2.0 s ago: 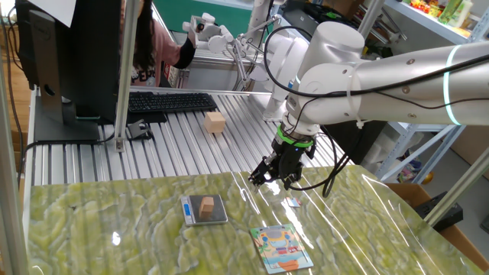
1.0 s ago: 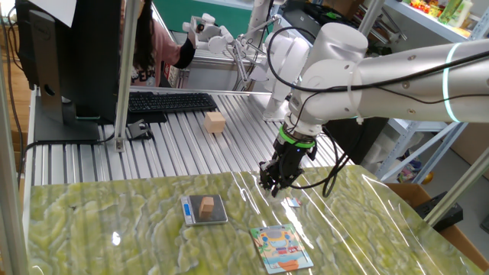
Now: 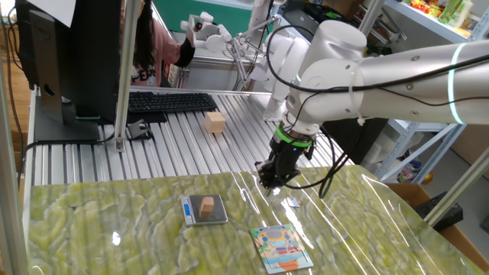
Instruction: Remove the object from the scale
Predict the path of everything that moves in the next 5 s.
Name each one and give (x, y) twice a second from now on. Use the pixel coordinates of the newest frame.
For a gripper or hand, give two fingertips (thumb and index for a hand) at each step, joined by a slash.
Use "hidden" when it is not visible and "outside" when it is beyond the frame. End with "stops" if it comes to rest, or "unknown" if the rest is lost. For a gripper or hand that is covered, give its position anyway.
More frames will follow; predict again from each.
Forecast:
human hand on the right: (199, 25)/(193, 21) (197, 22)/(190, 18) (193, 19)/(186, 15) (190, 18)/(183, 15) (188, 21)/(180, 17) (183, 21)/(176, 17) (181, 21)/(173, 18) stops
gripper: (264, 196)/(264, 196) (257, 185)/(257, 185) (250, 179)/(250, 179) (243, 179)/(243, 179) (237, 181)/(237, 181) (228, 181)/(228, 181) (222, 180)/(222, 180) (221, 184)/(221, 184) stops

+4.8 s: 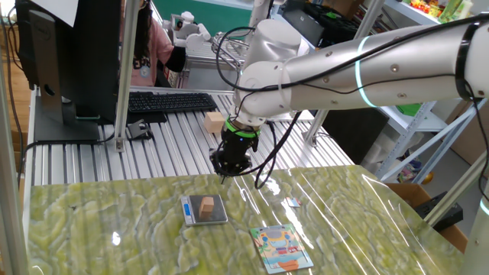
human hand on the right: (180, 24)/(173, 20) (180, 24)/(173, 20) (185, 24)/(178, 20) (195, 27)/(187, 23) (199, 26)/(191, 22) (202, 24)/(195, 21) (202, 25)/(194, 21) (202, 25)/(194, 21) (201, 26)/(193, 21) (199, 27)/(192, 23) (198, 28)/(190, 24)
gripper: (220, 184)/(220, 184) (221, 185)/(221, 185) (221, 185)/(221, 185) (221, 184)/(221, 184) (221, 184)/(221, 184) (221, 185)/(221, 185) (221, 185)/(221, 185) (220, 185)/(221, 185) (213, 185)/(225, 185) (209, 186)/(223, 186) (204, 186)/(223, 187)

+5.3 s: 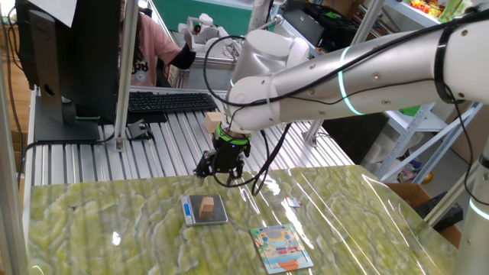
human hand on the right: (197, 29)/(189, 25) (197, 31)/(189, 28) (197, 34)/(189, 31) (197, 35)/(188, 32) (196, 37)/(187, 34) (195, 38)/(187, 35) (195, 38)/(187, 35) (197, 36)/(188, 33) (197, 34)/(189, 31) stops
gripper: (200, 186)/(226, 187) (197, 189)/(222, 190) (199, 194)/(224, 196) (199, 199)/(218, 202) (199, 201)/(217, 204) stops

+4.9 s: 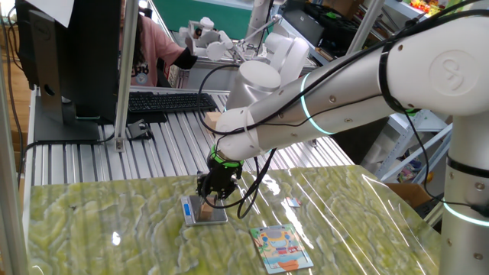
small wooden block: (206, 206) (219, 196) (219, 192) (222, 189) (223, 184) (224, 181) (225, 178) (226, 175) stops
gripper: (202, 203)/(214, 205) (214, 194)/(223, 195) (213, 192)/(222, 193) (214, 188)/(223, 189) (217, 184)/(225, 184) (218, 181)/(226, 181) (221, 176)/(229, 176) stops

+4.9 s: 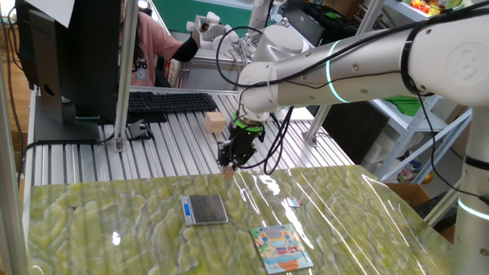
small wooden block: (228, 173) (226, 172) (224, 171) (224, 171) (224, 171) (225, 171) (233, 175) (241, 178) (249, 181) (258, 186) (260, 192)
human hand on the right: (205, 27)/(198, 23) (199, 23)/(192, 19) (193, 20)/(186, 16) (187, 18)/(180, 14) (184, 15)/(176, 11) (185, 14)/(177, 11) (189, 16)/(181, 12) (193, 18)/(186, 14) (197, 19)/(190, 15) (202, 23)/(195, 19) (204, 27)/(196, 23)
gripper: (223, 173)/(231, 173) (222, 173)/(230, 173) (219, 172)/(227, 172) (218, 171)/(226, 172) (219, 171)/(227, 172) (222, 172)/(230, 172) (229, 171)/(237, 171) (234, 175)/(242, 176) (245, 178)/(252, 178) (255, 188)/(262, 188) (256, 193)/(264, 193)

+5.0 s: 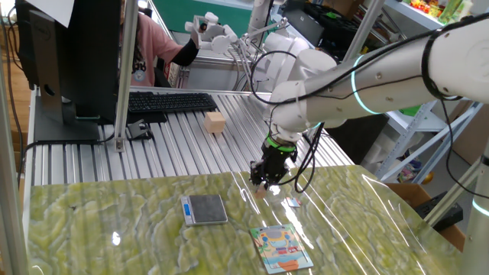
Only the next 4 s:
small wooden block: (260, 192) (257, 196) (254, 199) (251, 202) stops
gripper: (256, 192)/(263, 192) (253, 196)/(261, 196) (249, 201)/(257, 201) (245, 200)/(262, 200) (248, 198)/(264, 198) (255, 199)/(267, 199) (265, 196)/(268, 196) (271, 195)/(271, 195) (270, 194)/(270, 194)

